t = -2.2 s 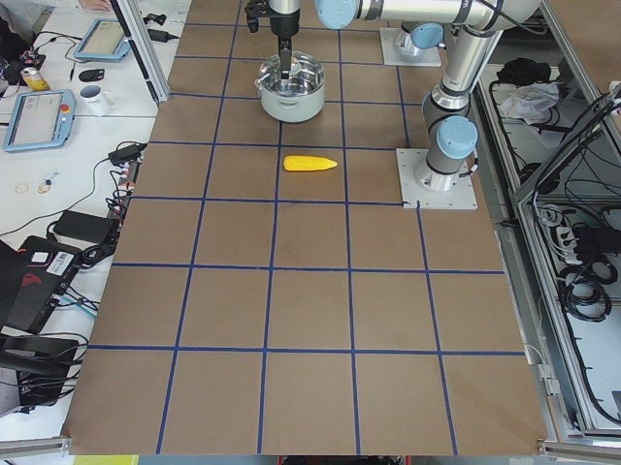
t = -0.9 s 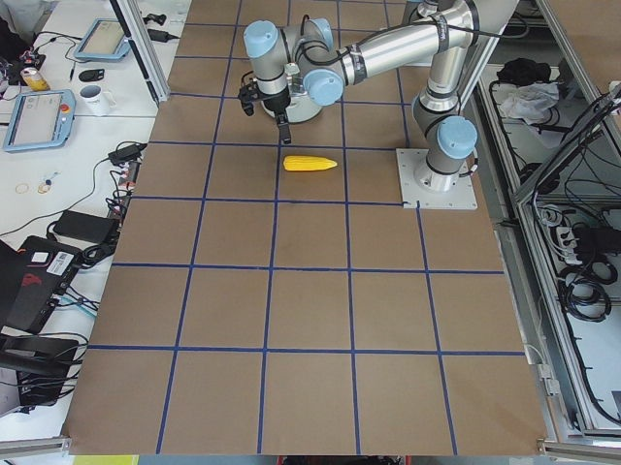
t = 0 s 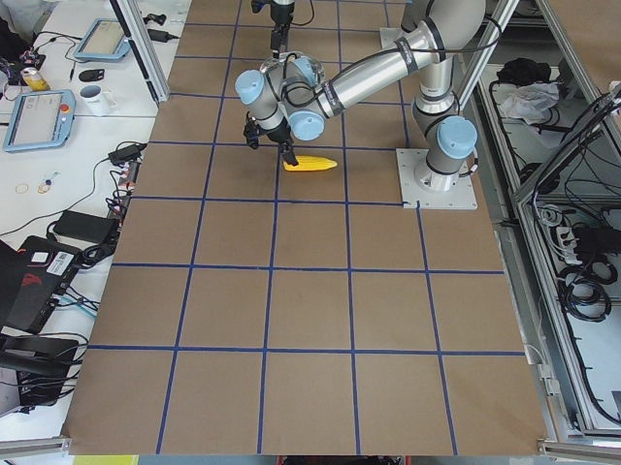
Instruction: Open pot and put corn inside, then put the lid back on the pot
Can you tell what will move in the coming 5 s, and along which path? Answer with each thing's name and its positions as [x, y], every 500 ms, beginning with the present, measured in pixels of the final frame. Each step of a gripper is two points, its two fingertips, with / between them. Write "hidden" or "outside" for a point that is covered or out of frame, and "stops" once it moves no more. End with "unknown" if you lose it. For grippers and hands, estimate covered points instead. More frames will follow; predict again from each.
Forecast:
yellow corn cob: [309, 164] [309, 164] [309, 164] [309, 164] [309, 165] [302, 141] [294, 113] [287, 85] [289, 79] [292, 75] [295, 71]
robot's left gripper: [297, 165]/[292, 145] [296, 170]/[291, 150] [303, 172]/[298, 152] [309, 174]/[303, 154] [307, 172]/[302, 155] [305, 164]/[302, 155] [300, 142]/[297, 133] [284, 92]/[282, 84] [285, 53]/[283, 44] [291, 60]/[289, 52] [291, 75]/[290, 68]
robot's right gripper: [275, 58]/[282, 45] [280, 70]/[286, 58] [285, 71]/[289, 61] [286, 70]/[290, 61] [289, 70]/[292, 62] [286, 65]/[289, 57] [284, 23]/[285, 15] outside outside stops

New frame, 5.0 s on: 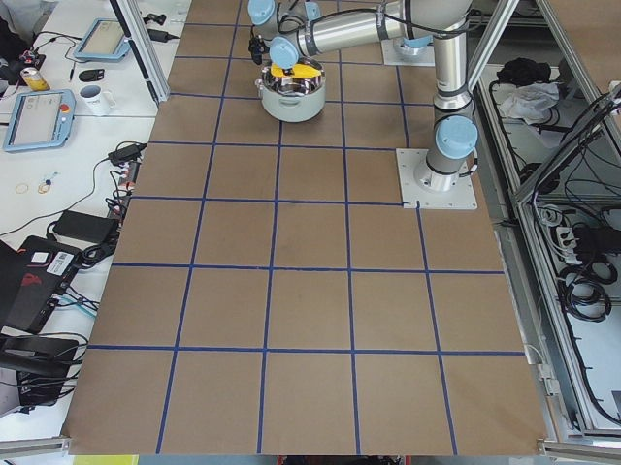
yellow corn cob: [295, 71] [294, 76] [293, 81] [292, 86] stops
robot's left gripper: [291, 75]/[290, 68] [291, 78]/[287, 62] [281, 82]/[278, 64] [262, 86]/[264, 68] [265, 88]/[267, 70] [268, 80]/[270, 62] [269, 79]/[271, 61] [272, 82]/[273, 64] [272, 83]/[273, 65] [272, 83]/[273, 65] [273, 78]/[275, 59]
robot's right gripper: outside outside outside outside [286, 32]/[285, 23] [287, 54]/[286, 46] [291, 65]/[290, 57] [292, 67]/[291, 60] stops

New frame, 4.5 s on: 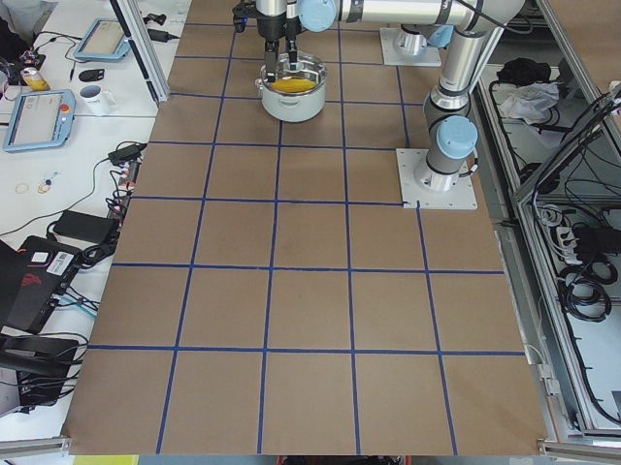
robot's left gripper: [272, 83]/[273, 65] [273, 78]/[275, 59] [275, 76]/[276, 57] [277, 74]/[278, 55] [281, 79]/[282, 60] stops

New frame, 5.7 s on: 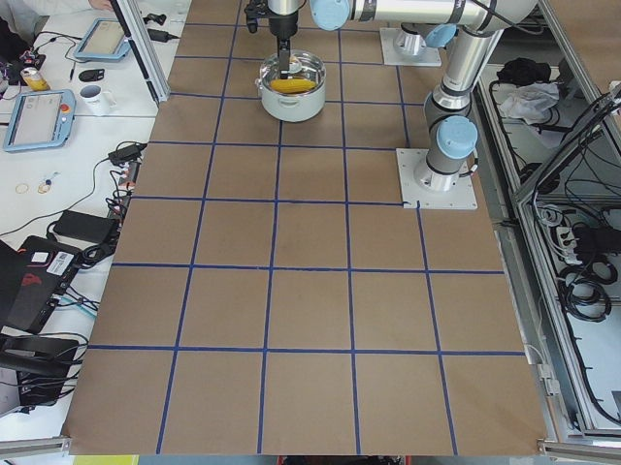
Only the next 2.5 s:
robot's right gripper: [280, 45]/[280, 32] outside outside outside stops

